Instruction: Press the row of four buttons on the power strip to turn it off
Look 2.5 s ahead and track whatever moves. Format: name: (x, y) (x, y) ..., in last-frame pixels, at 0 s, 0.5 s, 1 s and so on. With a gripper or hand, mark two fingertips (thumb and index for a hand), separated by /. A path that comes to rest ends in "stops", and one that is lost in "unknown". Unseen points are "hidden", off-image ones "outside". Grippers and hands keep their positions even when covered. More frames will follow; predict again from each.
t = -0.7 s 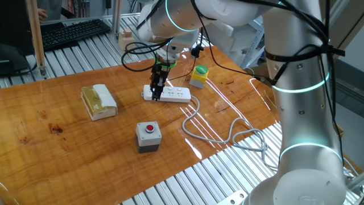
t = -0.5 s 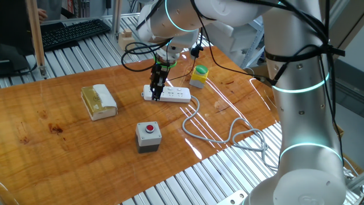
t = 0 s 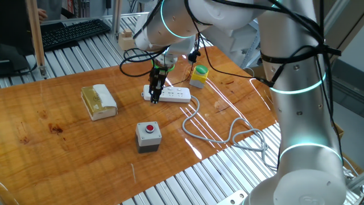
human hand: (43, 19)/(47, 17) (43, 19)/(47, 17) (43, 19)/(47, 17) (43, 19)/(48, 17) (57, 17)/(63, 14) (77, 22)/(84, 20)
gripper: (151, 88)/(152, 104) (152, 86)/(154, 101) (151, 83)/(159, 96) (151, 84)/(162, 92) (159, 87)/(162, 88) (164, 87)/(164, 87)

